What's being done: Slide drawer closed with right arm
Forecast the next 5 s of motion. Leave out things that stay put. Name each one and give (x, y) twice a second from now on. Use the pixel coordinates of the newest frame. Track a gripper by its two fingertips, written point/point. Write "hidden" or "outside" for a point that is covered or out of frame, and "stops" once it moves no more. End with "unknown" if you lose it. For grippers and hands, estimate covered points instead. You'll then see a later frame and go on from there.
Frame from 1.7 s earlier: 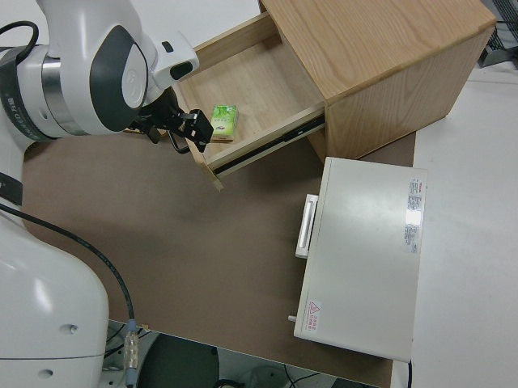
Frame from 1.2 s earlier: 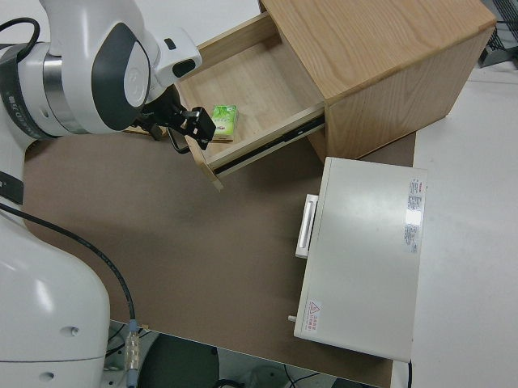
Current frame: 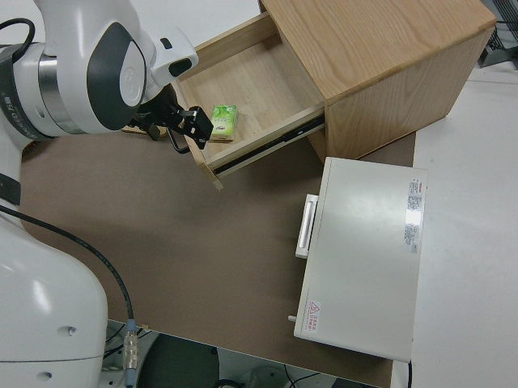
robot's right gripper: (202, 146)/(159, 138) (204, 146)/(161, 138) (207, 145)/(164, 138) (211, 144)/(168, 138) (196, 146)/(170, 143) (182, 147)/(174, 146) (170, 151)/(169, 151) (137, 158)/(136, 158) (121, 170)/(121, 169) (132, 172)/(132, 172) (144, 164)/(144, 164)

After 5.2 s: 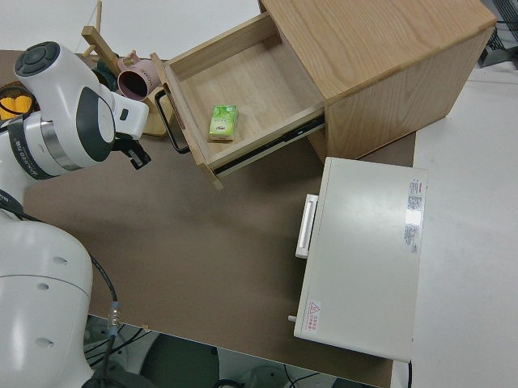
wooden drawer with black handle: (236, 99) (239, 97) (242, 96) (256, 89) (278, 78) (300, 67) (322, 57) (345, 46) stops
small green tissue pack: (223, 123) (226, 121) (229, 120) (244, 112) (267, 100) hidden hidden hidden hidden hidden hidden
robot's right gripper: (147, 163)/(147, 162) (158, 156)/(158, 156) (175, 152)/(175, 152) (196, 141)/(196, 141) (216, 123)/(216, 123) (242, 113)/(242, 113) (261, 110)/(261, 110) (285, 105)/(285, 104) (287, 105)/(287, 105) (288, 105)/(288, 104) (270, 100)/(270, 99)

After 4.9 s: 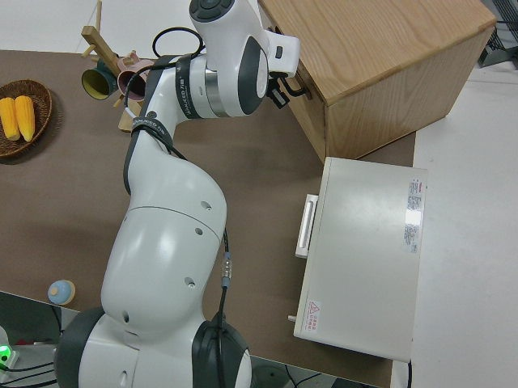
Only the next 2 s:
robot's right gripper: (279, 99)/(279, 98) (238, 110)/(237, 110) (214, 133)/(201, 129) (207, 141)/(167, 136) (204, 140)/(161, 138)

